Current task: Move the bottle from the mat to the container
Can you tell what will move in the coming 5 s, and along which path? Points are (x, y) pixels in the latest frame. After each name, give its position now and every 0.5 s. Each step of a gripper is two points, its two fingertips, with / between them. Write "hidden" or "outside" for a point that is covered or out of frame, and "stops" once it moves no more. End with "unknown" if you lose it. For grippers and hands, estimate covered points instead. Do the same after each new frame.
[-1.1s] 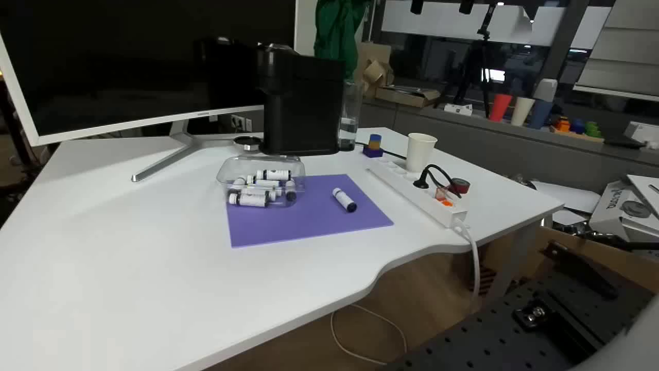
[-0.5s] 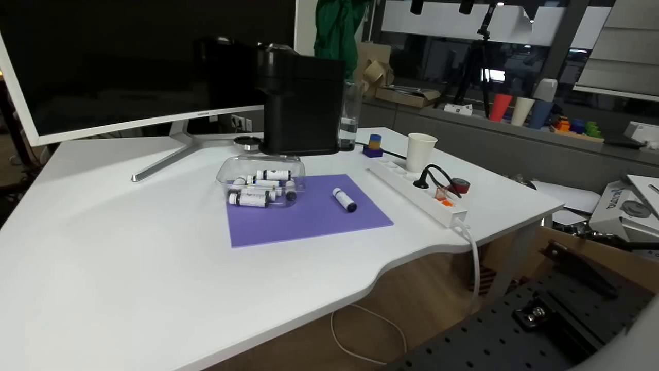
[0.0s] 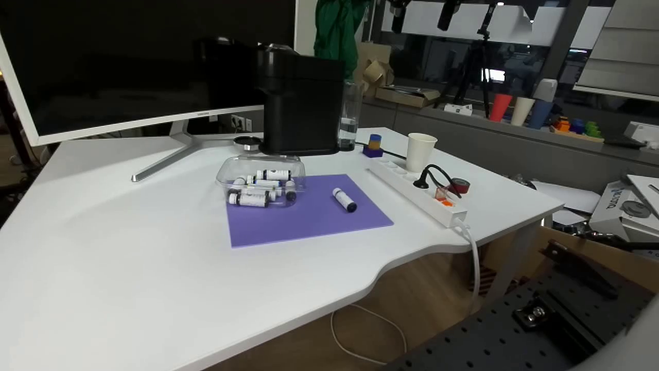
small white bottle with dark end: (344, 200) (344, 200) (344, 200) (344, 200) (344, 200) (344, 200) (344, 200) (340, 199) (327, 179) (303, 154) (274, 153)
black robot gripper: (396, 32)/(443, 30) (365, 118)/(405, 112) (362, 152)/(401, 144) (362, 182)/(400, 172) (345, 207)/(382, 198) (327, 212)/(364, 208) (324, 205)/(353, 201) (325, 199)/(342, 195) (317, 176)/(329, 173) (295, 149)/(307, 147) (267, 149)/(280, 148)

